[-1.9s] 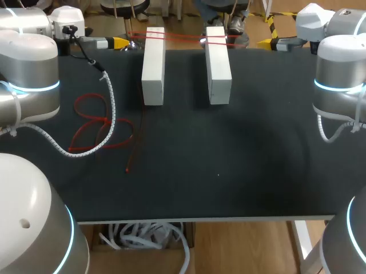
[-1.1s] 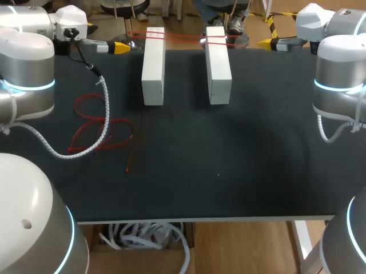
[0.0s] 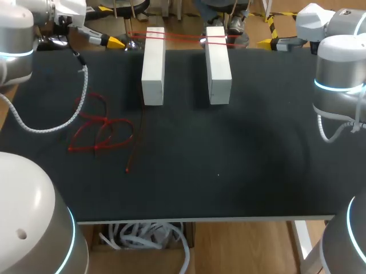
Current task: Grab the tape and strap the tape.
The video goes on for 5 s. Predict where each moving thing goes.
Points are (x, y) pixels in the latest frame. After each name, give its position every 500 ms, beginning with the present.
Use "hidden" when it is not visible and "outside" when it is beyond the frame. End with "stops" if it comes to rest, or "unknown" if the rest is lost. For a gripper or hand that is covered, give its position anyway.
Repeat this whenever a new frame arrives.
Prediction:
robot's left gripper: (118, 28) (120, 25) (123, 27) (128, 29) (130, 30) (131, 32) (132, 34) (131, 35) (132, 37) stops

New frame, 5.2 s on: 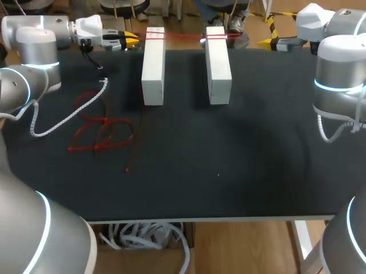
red zip tie: (188, 39) (196, 41) (200, 44) (203, 46) (208, 46) (219, 37) (228, 33) (233, 37) (235, 36) (234, 31) (234, 29)
looped red zip tie: (114, 135) (114, 135) (114, 135) (114, 135) (114, 136) (116, 140) (118, 142) (117, 144) stops
robot's left gripper: (135, 39) (140, 34) (151, 30) (155, 26) (155, 25) (162, 20) (169, 15) (175, 15) (177, 18) (174, 18) (174, 20)

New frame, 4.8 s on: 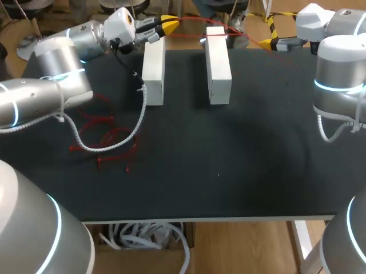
robot's right gripper: (277, 30) (277, 30) (283, 23) (285, 28) (286, 46) (280, 61) (277, 63) (263, 63) (264, 64) (273, 64) (270, 60)

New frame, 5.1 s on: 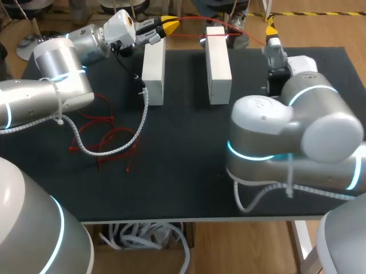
robot's right gripper: (268, 58) (265, 60) (258, 59) (263, 48) (262, 39) (269, 37) (276, 38) (278, 39) (280, 38) (279, 36) (278, 40)

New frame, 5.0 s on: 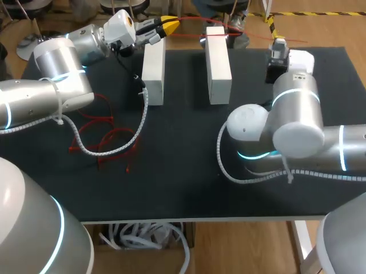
red zip tie: (238, 32) (234, 39) (233, 42) (232, 43) (229, 47) (223, 51) (222, 51) (222, 53) (222, 57) (222, 59) (221, 60)
robot's left gripper: (174, 21) (174, 21) (174, 21) (174, 21) (174, 21) (174, 21) (174, 21) (177, 23) (184, 24) (186, 24) (189, 23)
robot's right gripper: (278, 40) (274, 43) (271, 39) (275, 36) (267, 40) (257, 36) (255, 29) stops

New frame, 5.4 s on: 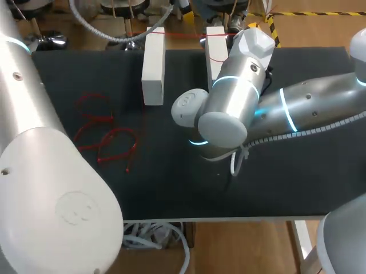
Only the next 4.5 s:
robot's left gripper: (190, 21) (197, 21) (195, 29) (190, 27) stops
robot's right gripper: (256, 28) (256, 28) (256, 28) (256, 28) (256, 28) (256, 28) (260, 30) (255, 43) (256, 35) (255, 37)

